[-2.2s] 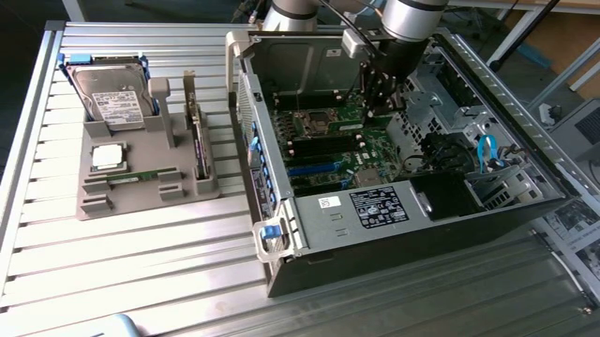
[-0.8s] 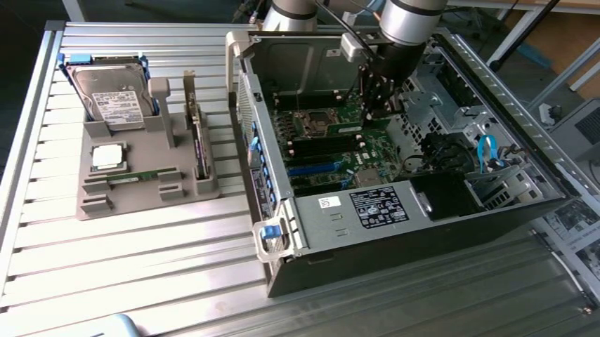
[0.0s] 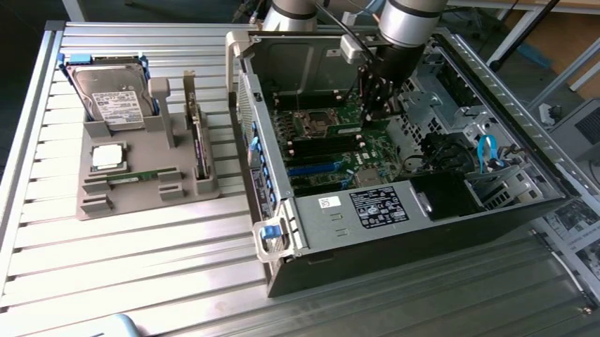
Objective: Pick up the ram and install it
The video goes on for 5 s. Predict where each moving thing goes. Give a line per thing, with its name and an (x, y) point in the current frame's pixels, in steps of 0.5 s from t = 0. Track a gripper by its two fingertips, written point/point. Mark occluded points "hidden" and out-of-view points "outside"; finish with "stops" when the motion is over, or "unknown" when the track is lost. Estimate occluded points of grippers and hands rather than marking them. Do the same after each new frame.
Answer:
green RAM stick: (356, 127) (356, 128) (355, 129) (352, 129) (347, 130) (341, 132) (337, 134) (335, 137) (334, 139) stops
gripper: (366, 126)/(366, 127) (365, 127)/(366, 128) (365, 128)/(365, 129) (360, 128)/(361, 129) (355, 129)/(356, 130) (349, 130)/(350, 131) (346, 133)/(346, 133) (345, 136)/(345, 137) (344, 138)/(344, 139) stops

